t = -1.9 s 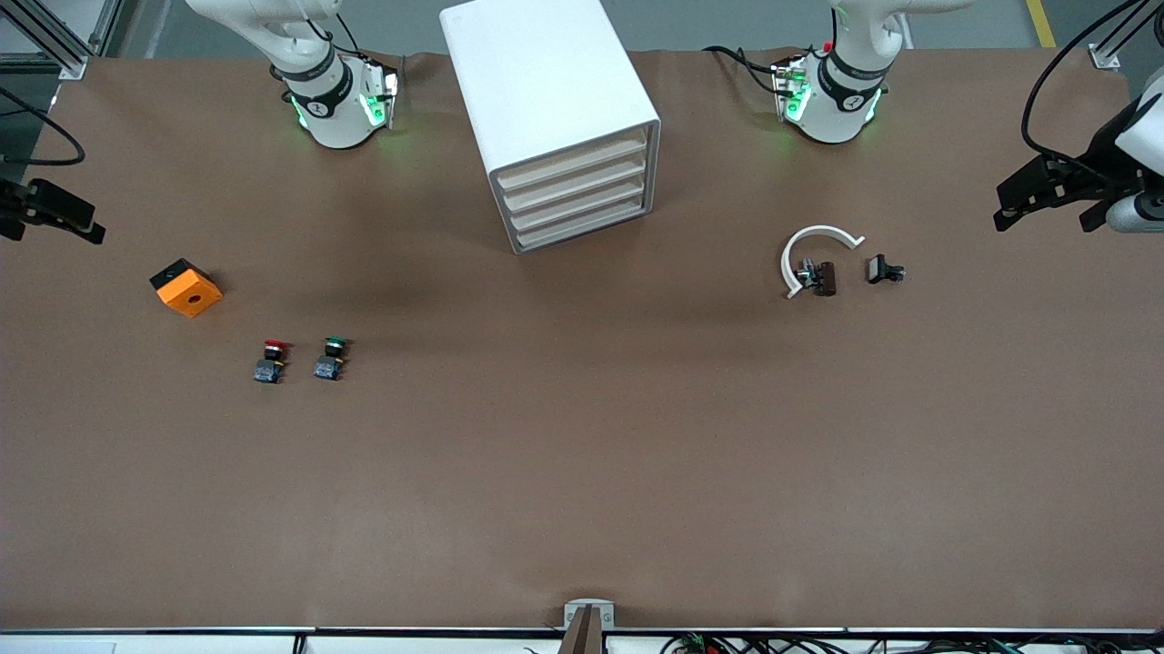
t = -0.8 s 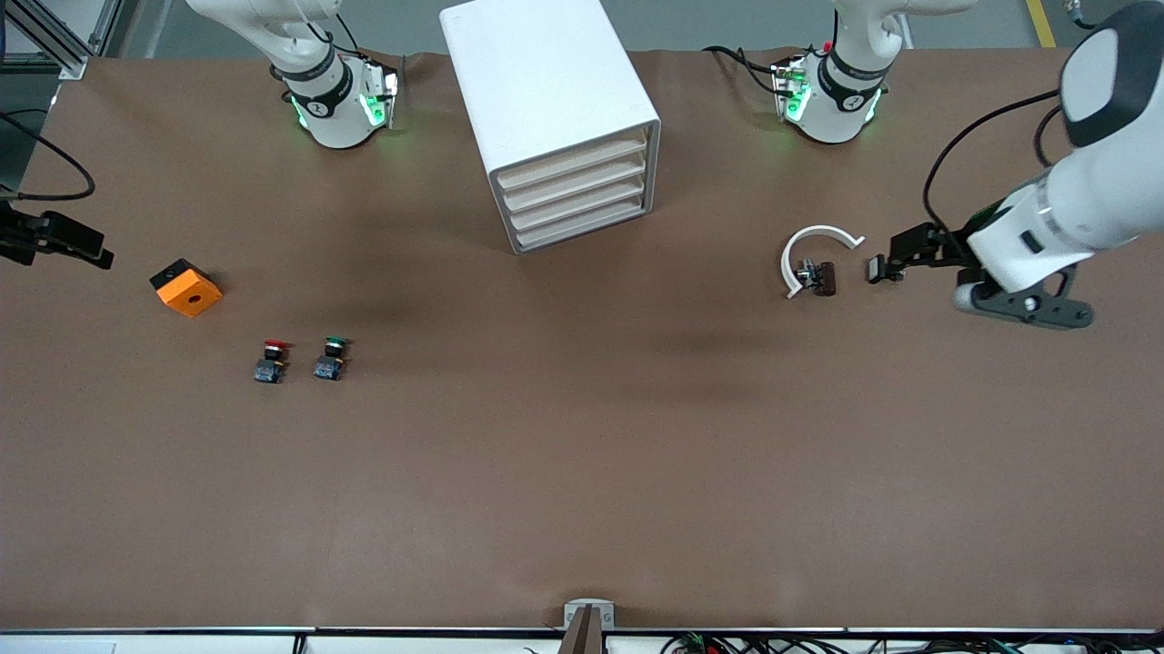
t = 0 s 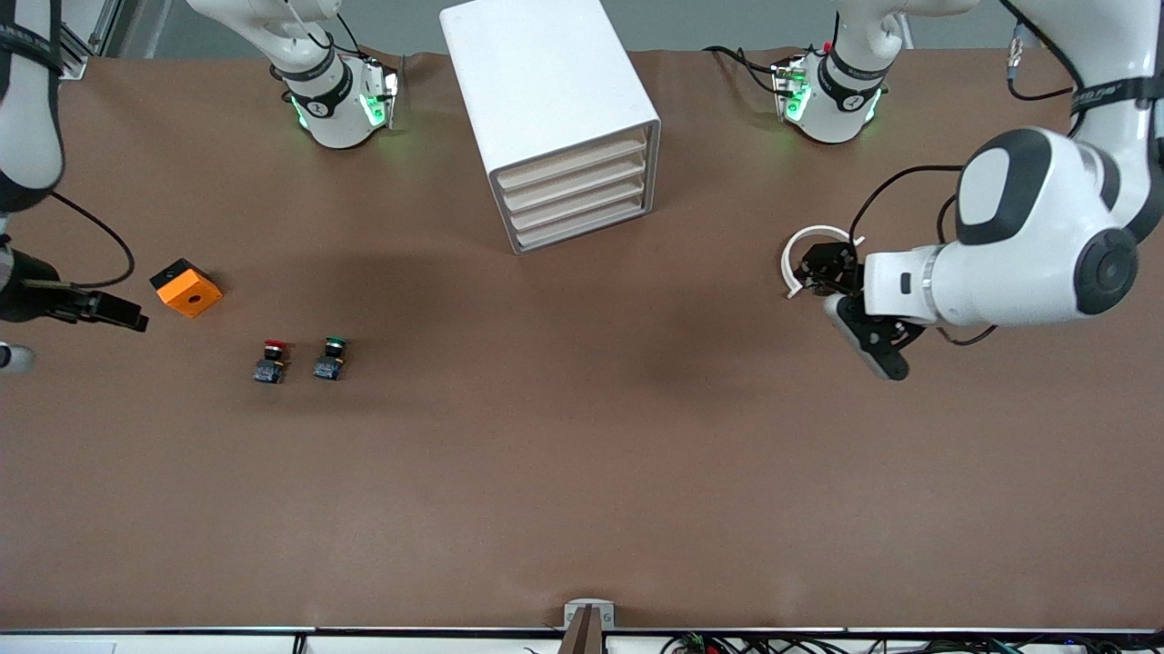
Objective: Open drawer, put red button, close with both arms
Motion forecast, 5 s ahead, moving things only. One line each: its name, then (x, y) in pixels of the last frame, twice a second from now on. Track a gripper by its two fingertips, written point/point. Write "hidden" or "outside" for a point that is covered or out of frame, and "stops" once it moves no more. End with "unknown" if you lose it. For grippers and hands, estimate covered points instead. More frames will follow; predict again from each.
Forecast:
red push button: (271, 362) (271, 362) (271, 362) (271, 362) (271, 362) (271, 362) (270, 363) (264, 363) (240, 355) (215, 332) (219, 288)
robot's left gripper: (798, 274)/(835, 318) (725, 265)/(746, 312) (668, 242)/(681, 286) (630, 212)/(640, 256) (616, 199)/(625, 238) (612, 187)/(618, 222) (603, 172)/(607, 198) (599, 167)/(602, 185) (593, 163)/(595, 173) (594, 168)/(595, 174) (596, 178)/(597, 184)
robot's right gripper: (77, 315)/(140, 323) (148, 356)/(201, 364) (194, 372)/(242, 380) (222, 377)/(267, 384) (240, 364)/(284, 370) (248, 364)/(283, 369) (258, 367)/(276, 370) (252, 370)/(271, 374) (225, 363)/(244, 368) (198, 330)/(218, 338) (207, 285)/(228, 297)

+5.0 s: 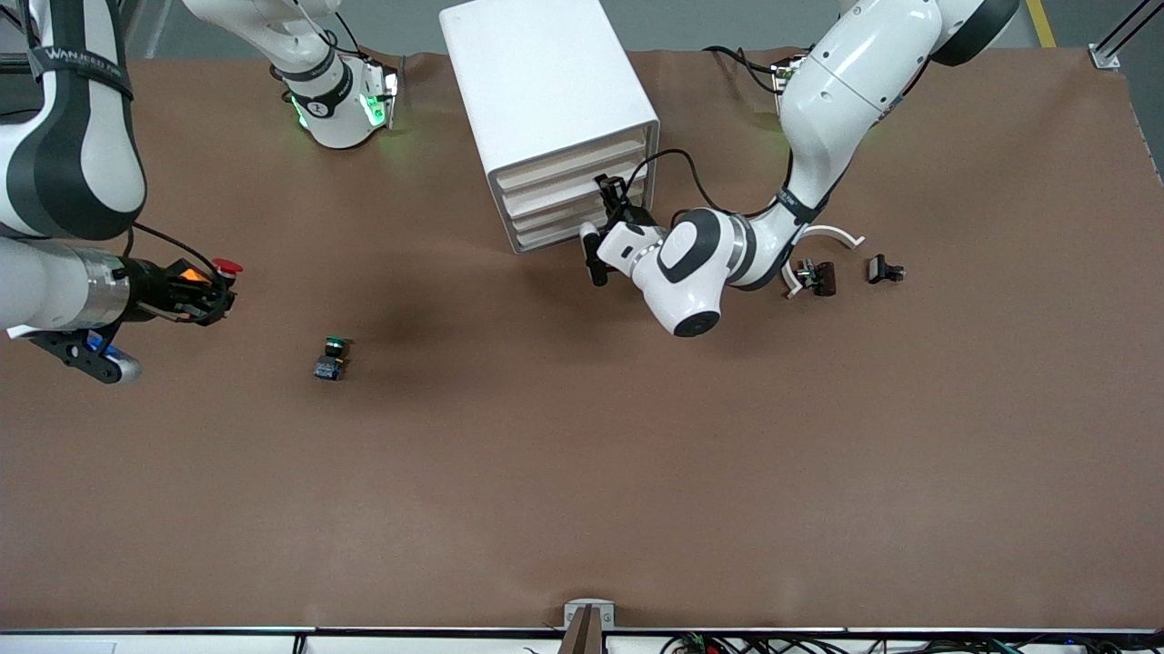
red push button: (216, 291) (257, 258) (350, 220) (439, 184) (510, 168) (563, 170) (598, 178) (624, 189) (636, 205) (636, 215) (631, 220)
white drawer: (558, 134) (569, 162) (579, 186) (588, 205) (591, 214) stops
robot's left gripper: (596, 176)/(597, 182) (606, 207)/(607, 212) (618, 231)/(619, 236) (631, 249)/(633, 255) (628, 258)/(633, 277) (634, 265)/(646, 302) (696, 270)/(709, 309) (776, 273)/(803, 314) (885, 288)/(923, 326) (891, 319)/(945, 342) (827, 348)/(882, 358)
robot's right gripper: (206, 289)/(228, 301) (224, 251)/(246, 267) (334, 215)/(355, 234) (421, 180)/(438, 202) (493, 164)/(507, 187) (555, 163)/(566, 186) (590, 172)/(599, 194) (617, 178)/(624, 198) (627, 198)/(634, 218) (629, 207)/(634, 227) (621, 211)/(627, 231)

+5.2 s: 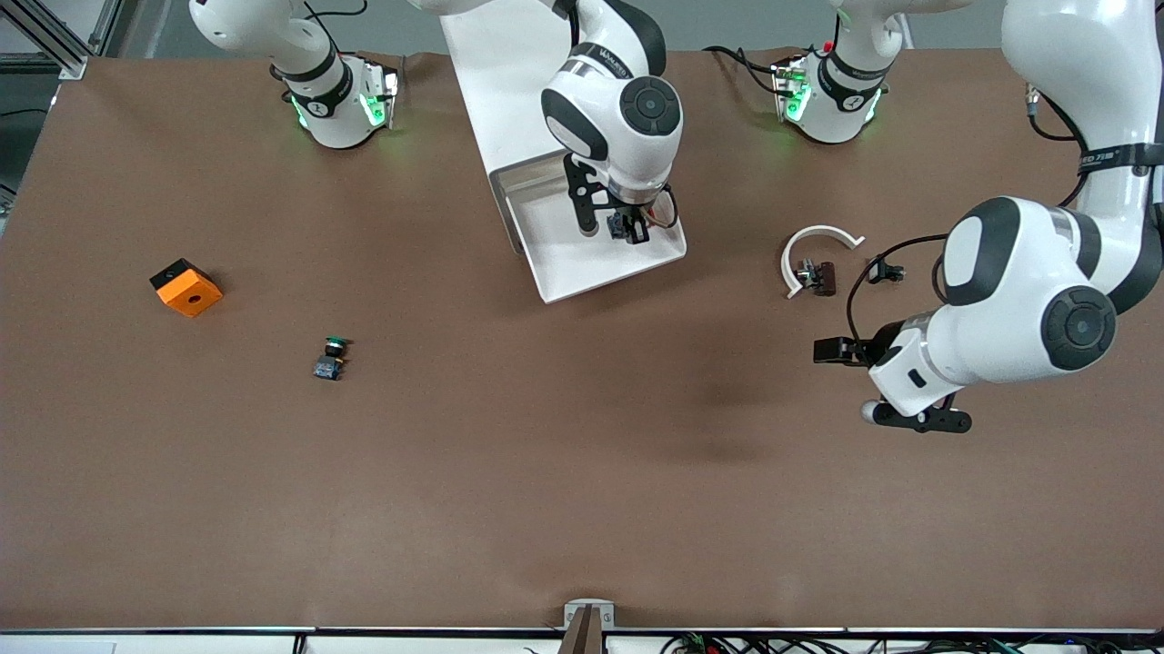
white drawer: (591, 214) (591, 214) (591, 214) (591, 214) (590, 213) (590, 211) (585, 201) (577, 182) (569, 163) (564, 150) (560, 140)
robot's left gripper: (818, 356)/(873, 362) (794, 358)/(851, 356) (769, 362)/(826, 358) (706, 362)/(760, 356) (618, 344)/(669, 332) (581, 321)/(629, 306) (553, 294)/(601, 280) (548, 276)/(595, 260) (539, 256)/(585, 241) (528, 237)/(574, 222) (519, 224)/(564, 208)
robot's right gripper: (621, 214)/(627, 234) (616, 206)/(631, 248) (564, 219)/(597, 263) (418, 266)/(471, 298) (256, 310)/(322, 321) (85, 320)/(155, 313) (46, 301)/(119, 296) (19, 281)/(96, 284) outside/(78, 258) (17, 228)/(99, 229) (31, 220)/(110, 220)

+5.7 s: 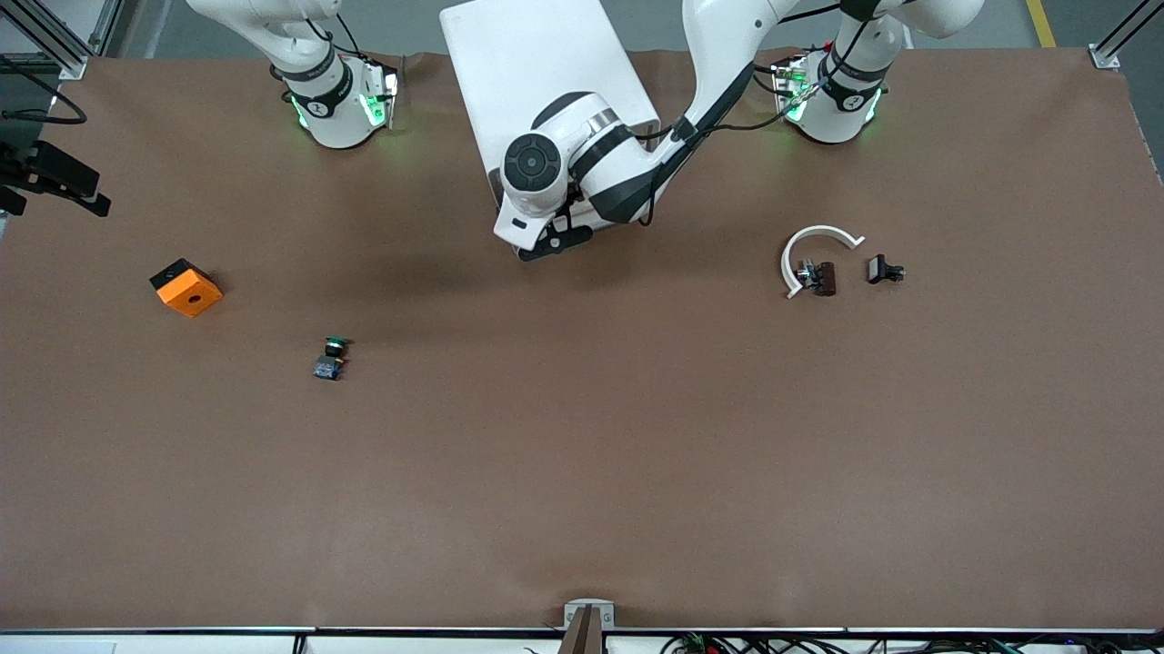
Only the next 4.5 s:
robot's left gripper: (515, 218)/(560, 202) (524, 238)/(569, 220) (600, 302)/(648, 286) (739, 341)/(796, 332) (919, 337)/(981, 335) (1026, 307)/(1098, 304) (1031, 280)/(1109, 278) (1021, 256)/(1100, 255) (1016, 221)/(1096, 221) (1010, 220)/(1090, 220)

